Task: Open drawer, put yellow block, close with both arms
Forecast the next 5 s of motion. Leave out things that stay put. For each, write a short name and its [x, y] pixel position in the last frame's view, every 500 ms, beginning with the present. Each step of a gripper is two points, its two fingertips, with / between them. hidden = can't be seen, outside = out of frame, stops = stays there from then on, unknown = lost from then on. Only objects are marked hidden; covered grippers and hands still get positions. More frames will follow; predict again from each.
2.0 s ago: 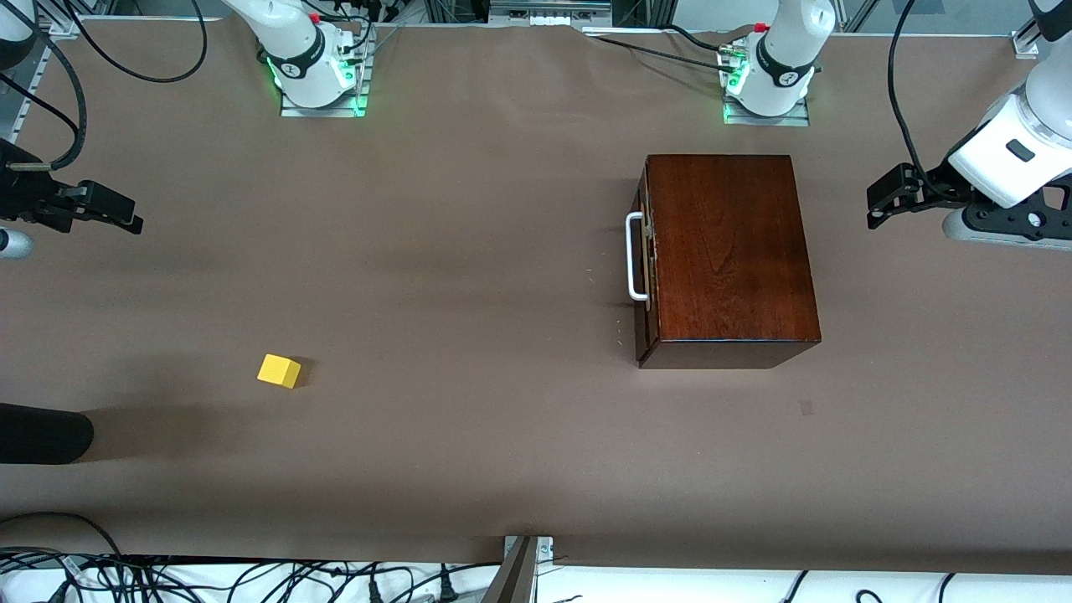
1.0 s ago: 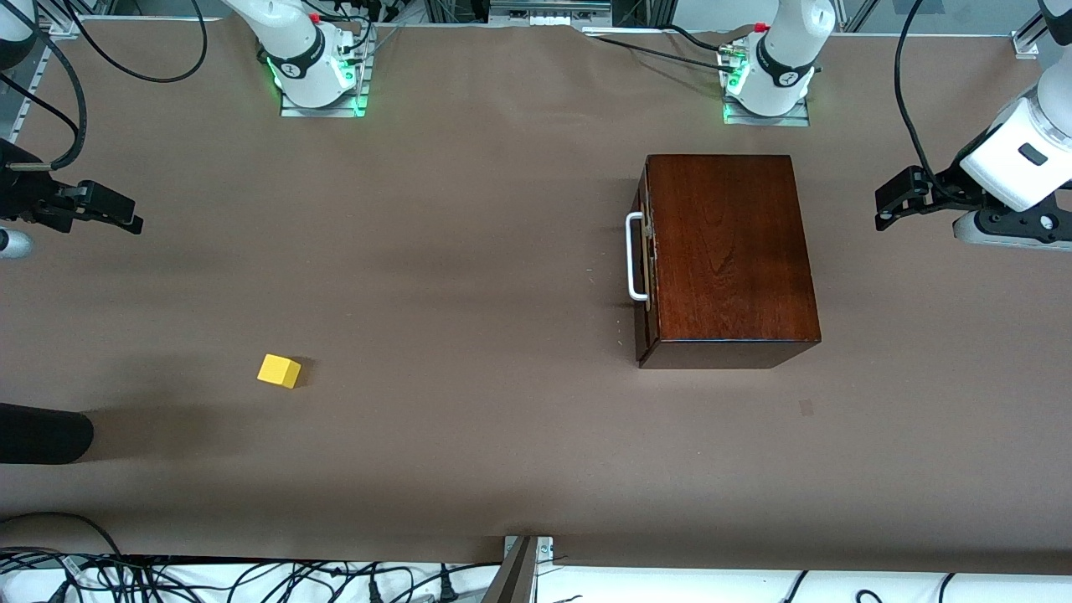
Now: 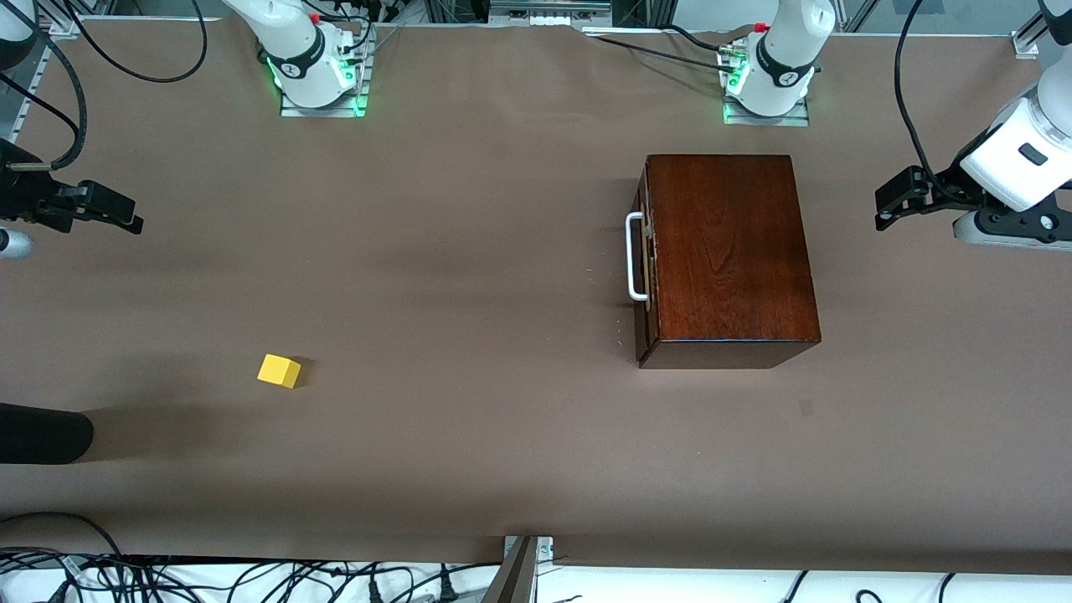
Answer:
robot's left gripper: [881, 223]/[953, 229] [881, 223]/[953, 229] [878, 228]/[950, 234] [848, 237]/[916, 245] [710, 207]/[775, 214] [614, 206]/[671, 208] [576, 220]/[629, 222] [578, 232]/[627, 236] [583, 238]/[631, 242] stops

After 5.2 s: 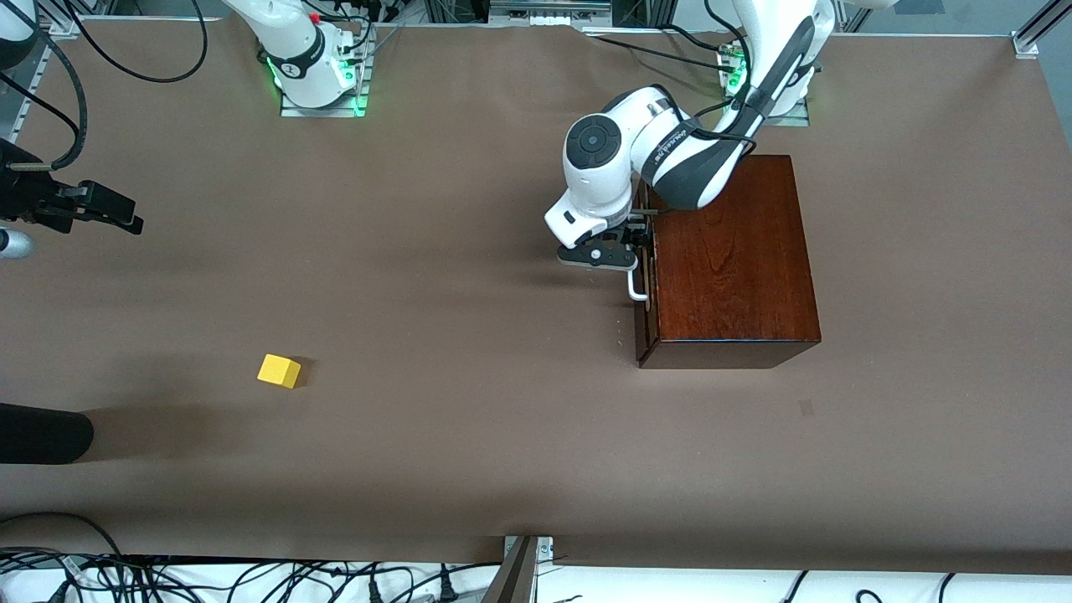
wooden drawer with white handle: [715, 256] [712, 256] [708, 256] [688, 256] [673, 256] [662, 256] [655, 256] stops
robot's left gripper: [585, 244]/[631, 248] [580, 247]/[626, 251] [577, 246]/[623, 249] [556, 241]/[602, 243] [542, 241]/[588, 243] [532, 240]/[577, 243] [525, 240]/[571, 243] [523, 240]/[569, 243] [517, 237]/[563, 241] [525, 232]/[571, 235] [525, 223]/[574, 226]
robot's right gripper: [73, 226]/[137, 228] [73, 227]/[137, 228] [74, 230]/[138, 231] [77, 232]/[141, 234] [77, 232]/[141, 234] [77, 232]/[141, 234] [77, 232]/[141, 234] [77, 233]/[141, 234] [81, 241]/[145, 244] [126, 303]/[189, 303] [161, 350]/[219, 351]

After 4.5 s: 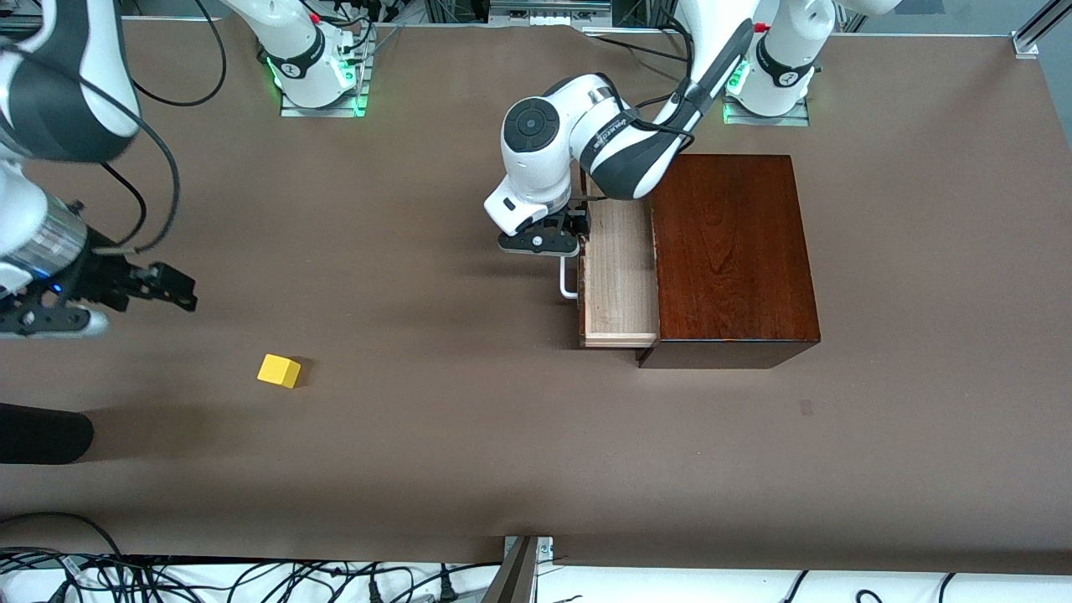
yellow block: [280, 370] [280, 370] [280, 370] [280, 370] [277, 371] [270, 369] [247, 323] [378, 255] [496, 208] [542, 213] [589, 219]
robot's left gripper: [525, 232]/[571, 235] [525, 223]/[574, 226] [563, 230]/[618, 228] [667, 235]/[728, 232] [799, 213]/[867, 212] [907, 185]/[978, 187] [920, 174]/[991, 175] [933, 185]/[1005, 184] [935, 202]/[1008, 201] [940, 205]/[1014, 204] [941, 210]/[1015, 209]
robot's right gripper: [127, 303]/[189, 304] [161, 350]/[219, 351] [221, 367]/[269, 370] [239, 361]/[283, 367] [247, 368]/[290, 375] [262, 370]/[286, 374] [230, 327]/[260, 328] [355, 241]/[387, 251] [522, 183]/[542, 205] [600, 177]/[607, 202] [612, 203]/[617, 227]

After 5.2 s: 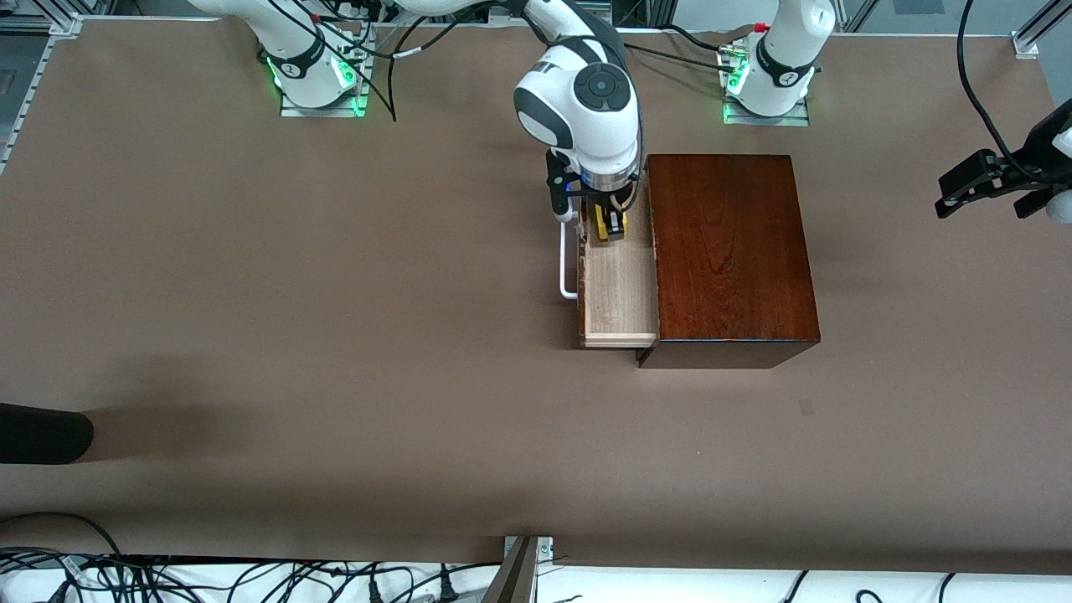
robot's left gripper: [941, 211]/[1015, 210] [941, 212]/[1015, 211] [939, 215]/[1013, 214] [922, 220]/[995, 220] [823, 222]/[891, 217] [662, 203]/[720, 184] [553, 195]/[595, 169] [531, 211]/[535, 208] [529, 232]/[530, 232] [543, 244]/[543, 244] [553, 252]/[553, 251]
robot's right gripper: [610, 210]/[614, 235] [609, 206]/[615, 246] [573, 182]/[586, 230] [358, 202]/[397, 246] [172, 192]/[226, 218] [77, 204]/[140, 213] [64, 211]/[131, 215] [65, 211]/[132, 216] [73, 217]/[139, 221] stops

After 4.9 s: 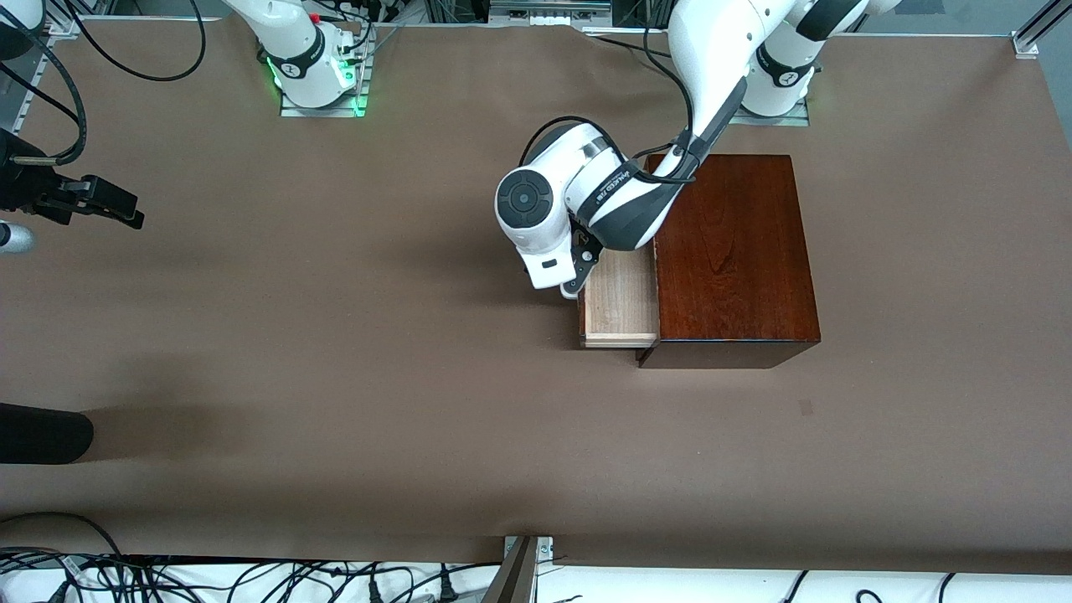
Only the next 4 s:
wooden drawer with white handle: [648, 256] [662, 256] [675, 256] [688, 256] [700, 256] [710, 256] stops
robot's left gripper: [552, 251]/[552, 251] [556, 255]/[556, 255] [571, 254]/[571, 254] [592, 255]/[593, 254] [622, 261]/[622, 260] [617, 252]/[617, 251] [635, 226]/[648, 214] [776, 240]/[836, 218] [902, 199]/[973, 194]

